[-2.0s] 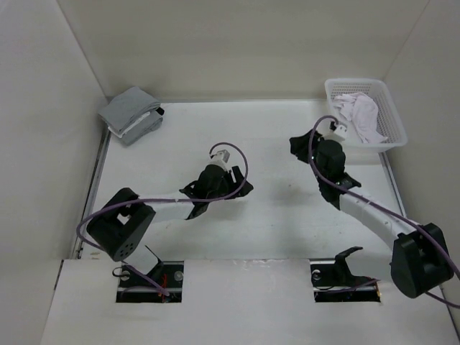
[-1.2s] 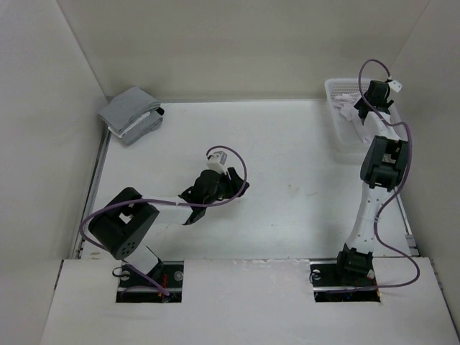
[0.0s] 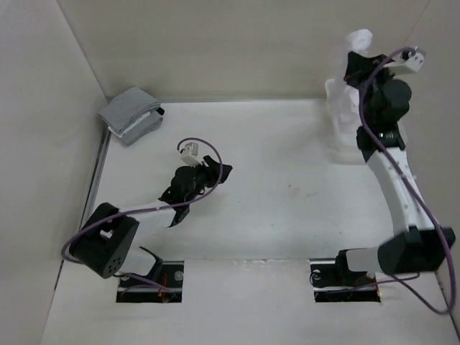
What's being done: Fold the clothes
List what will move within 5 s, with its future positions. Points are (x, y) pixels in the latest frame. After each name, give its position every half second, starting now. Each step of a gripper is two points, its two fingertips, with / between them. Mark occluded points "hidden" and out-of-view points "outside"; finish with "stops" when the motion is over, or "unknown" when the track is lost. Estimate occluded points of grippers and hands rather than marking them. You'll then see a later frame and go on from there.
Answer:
white tank top: (349, 85) (269, 169) (219, 217) (219, 191) (218, 190) (226, 187) (228, 185) (231, 184) (240, 180) (249, 175) (251, 175)
robot's left gripper: (222, 168)/(230, 166) (198, 162)/(206, 160) (180, 169)/(188, 164) (175, 185)/(184, 180) (176, 199)/(186, 194) (183, 195)/(193, 191) (182, 197)/(192, 194) (183, 195)/(193, 191) (189, 199)/(200, 196) (204, 213)/(213, 213) (205, 226)/(212, 225)
robot's right gripper: (352, 52)/(352, 52) (274, 129)/(274, 129) (231, 130)/(231, 130) (245, 133)/(245, 133) (252, 199)/(257, 199) (277, 162)/(277, 162) (280, 152)/(285, 155) (257, 179)/(257, 179) (283, 137)/(283, 137) (285, 143)/(290, 147) (280, 154)/(286, 157)

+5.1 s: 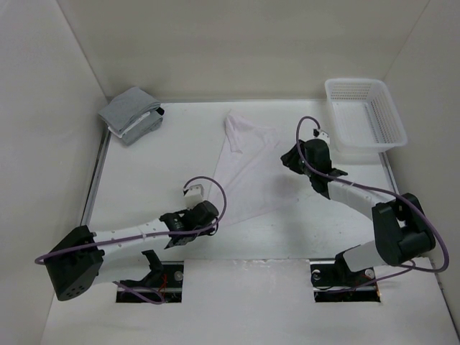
white tank top: (251, 175) (248, 174) (247, 173) (247, 173) (247, 173) (246, 156) (242, 161) (235, 148) (233, 103) (234, 134) (233, 166)
robot's left gripper: (208, 224)/(211, 223) (189, 204)/(191, 203) (188, 205)/(190, 204) (188, 202)/(190, 201) (190, 196)/(191, 195) (150, 122)/(152, 121) (138, 96)/(140, 95) (167, 90)/(169, 89) (142, 52)/(145, 50) (172, 174)/(174, 173) (169, 199)/(171, 198)
robot's right gripper: (282, 157)/(287, 160) (282, 189)/(288, 192) (281, 206)/(287, 208) (282, 205)/(284, 206) (282, 200)/(282, 200) (333, 124)/(333, 124) (346, 81)/(346, 81) (294, 71)/(294, 71) (322, 42)/(322, 42) (289, 188)/(289, 188) (279, 222)/(279, 222)

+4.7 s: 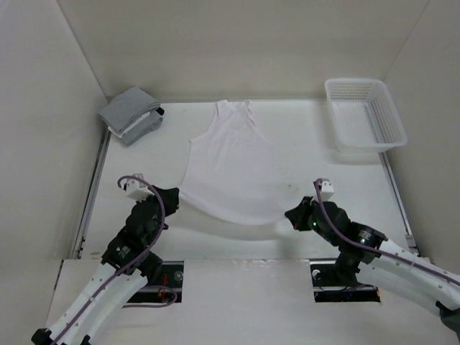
white tank top: (234, 170) (232, 162) (233, 146) (234, 135) (234, 135) (234, 135) (234, 135) (234, 135) (232, 148) (229, 183) (230, 204)
robot's left gripper: (175, 189)/(177, 188) (171, 189)/(173, 188) (177, 100)/(180, 98) (172, 156)/(178, 150) (185, 165)/(190, 159) (187, 162)/(189, 160) (187, 161)/(188, 160) (187, 161)/(188, 159) (184, 151)/(185, 150) (160, 151)/(161, 151) (181, 153)/(182, 152)
robot's right gripper: (285, 212)/(285, 212) (281, 198)/(281, 198) (281, 94)/(281, 94) (276, 137)/(276, 137) (277, 162)/(281, 164) (274, 161)/(278, 165) (274, 164)/(276, 167) (274, 165)/(274, 165) (283, 154)/(283, 154) (301, 159)/(301, 159) (278, 148)/(278, 148)

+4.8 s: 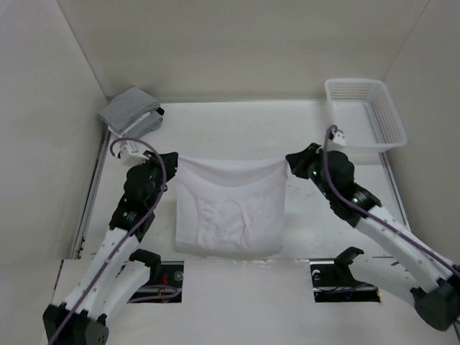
white tank top: (230, 206) (231, 198) (232, 190) (234, 183) stops
robot's left gripper: (175, 153)/(176, 152) (180, 136)/(181, 135) (178, 162)/(179, 161) (178, 182)/(179, 181) (172, 192)/(175, 189) (221, 178)/(224, 177) (235, 199)/(238, 199) (230, 199)/(233, 198) (202, 183)/(205, 182) (186, 181)/(189, 179) (222, 182)/(225, 181)
robot's right gripper: (287, 155)/(287, 155) (279, 135)/(279, 135) (284, 161)/(284, 161) (278, 195)/(278, 195) (277, 200)/(283, 203) (275, 191)/(276, 193) (275, 190)/(275, 190) (279, 185)/(279, 185) (252, 157)/(252, 157) (204, 183)/(213, 181) (243, 182)/(243, 182)

